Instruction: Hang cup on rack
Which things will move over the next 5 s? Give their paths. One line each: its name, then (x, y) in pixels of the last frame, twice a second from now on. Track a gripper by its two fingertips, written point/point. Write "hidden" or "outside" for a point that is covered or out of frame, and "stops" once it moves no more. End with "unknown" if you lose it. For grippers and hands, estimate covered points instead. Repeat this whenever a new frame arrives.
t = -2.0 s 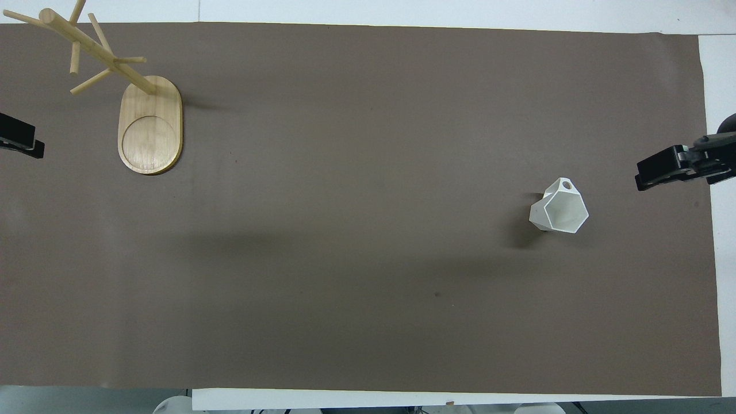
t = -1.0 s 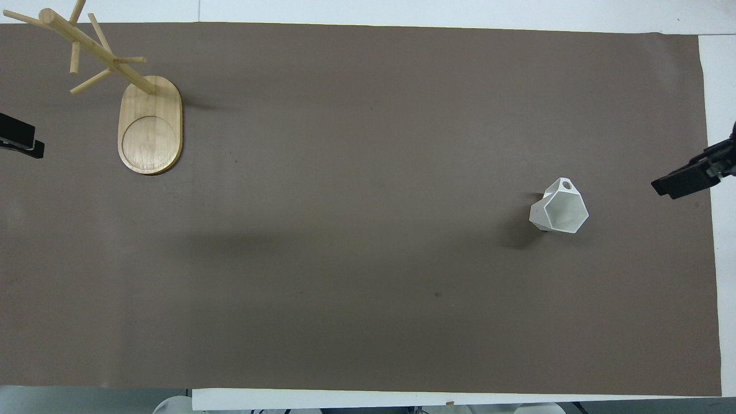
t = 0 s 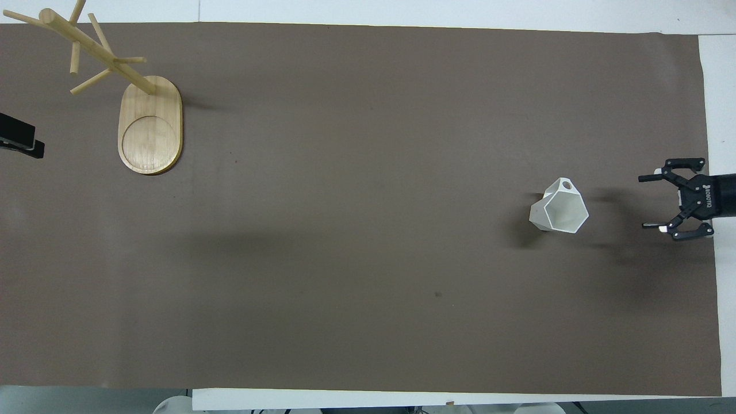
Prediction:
white faceted cup: (559, 207) (559, 207) (559, 207) (559, 207) (558, 209) (557, 210) (557, 210) (545, 207) (460, 187) (361, 174) (330, 178)
robot's left gripper: (35, 150)/outside (35, 150)/outside (35, 150)/outside (35, 150)/outside (35, 150)/outside (35, 150)/outside (35, 150)/outside (37, 151)/outside (83, 144)/(17, 154) (226, 159)/(168, 176) (275, 164)/(222, 185)
robot's right gripper: (636, 180)/(639, 223) (586, 195)/(587, 237) (571, 198)/(571, 240) (560, 193)/(560, 234) (556, 199)/(555, 240) (549, 195)/(547, 236) (543, 196)/(542, 236) (529, 197)/(529, 231) (442, 177)/(445, 212) (349, 164)/(349, 203) (319, 168)/(317, 207)

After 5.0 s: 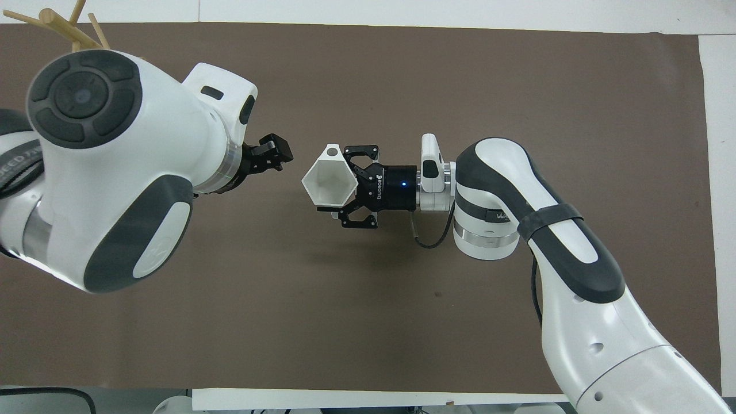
white faceted cup: (330, 178) (318, 175) (316, 175) (316, 174) (314, 165) (310, 142) (290, 128) (219, 98) (191, 79) (175, 73) (157, 75)
robot's left gripper: (275, 164)/(222, 185) (296, 172)/(246, 194) (303, 185)/(267, 202) (294, 188)/(292, 189) (296, 185)/(295, 186) (304, 156)/(302, 157) (276, 146)/(275, 147) (204, 119)/(203, 120) (180, 98)/(180, 99) (166, 93)/(166, 94) (150, 95)/(149, 97)
robot's right gripper: (319, 168)/(317, 207) (311, 162)/(307, 201) (308, 163)/(304, 202) (308, 163)/(303, 202) (321, 151)/(315, 199) (446, 137)/(447, 183) (541, 145)/(547, 194) (612, 140)/(598, 188) (702, 172)/(650, 193) outside/(674, 199) outside/(702, 204)

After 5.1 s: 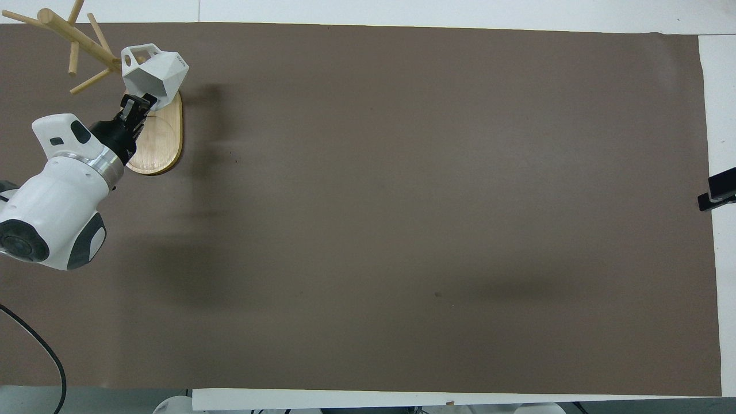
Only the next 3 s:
robot's left gripper: (148, 96)/(148, 98) (134, 103)/(133, 111) (109, 104)/(99, 143) (118, 114)/(102, 155) (147, 116)/(130, 157) (159, 126)/(133, 165) (86, 147)/(39, 178)

